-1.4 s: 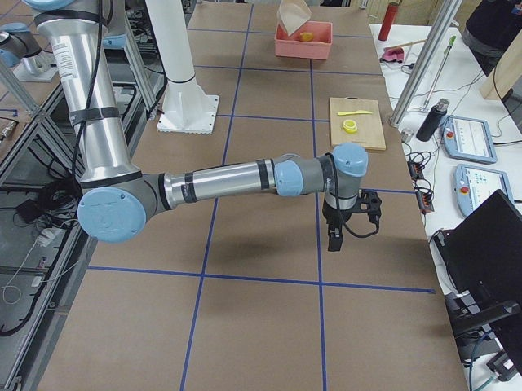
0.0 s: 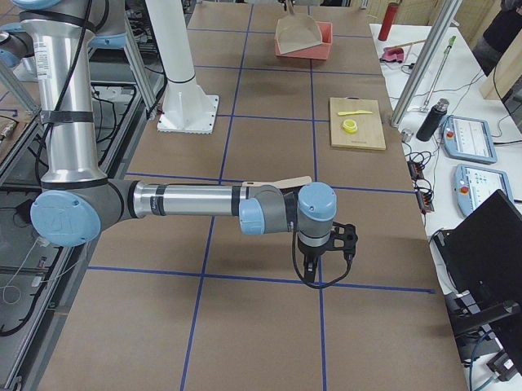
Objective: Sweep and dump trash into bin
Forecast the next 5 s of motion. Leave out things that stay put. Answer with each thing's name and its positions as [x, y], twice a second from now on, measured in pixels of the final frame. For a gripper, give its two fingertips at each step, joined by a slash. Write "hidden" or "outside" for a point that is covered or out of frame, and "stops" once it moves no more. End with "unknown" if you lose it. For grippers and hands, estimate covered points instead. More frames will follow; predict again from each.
beige dustpan: [298, 32] [293, 52] [288, 72] [283, 85] [279, 88] [276, 91] stops
robot's left gripper: [291, 12]/[285, 13] [289, 38]/[282, 39] [290, 59]/[283, 59] [286, 68]/[280, 67] [282, 71]/[276, 70] [282, 72]/[276, 72] [281, 74]/[275, 73] [281, 75]/[275, 74] [284, 73]/[271, 72] [293, 60]/[276, 60] [309, 25]/[294, 30]

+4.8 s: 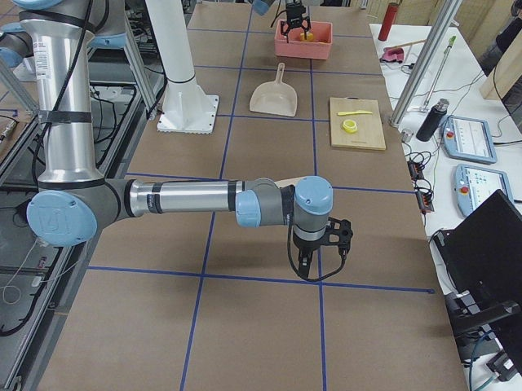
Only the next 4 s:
robot's left gripper: [304, 43]/[287, 46] [303, 11]/[291, 18] [289, 3]/[281, 9] [280, 3]/[278, 8] stops
robot's right gripper: [306, 244]/[303, 272] [306, 244]/[303, 272] [306, 244]/[303, 272] [306, 244]/[303, 272] [303, 246]/[300, 274] [298, 249]/[293, 277] stops

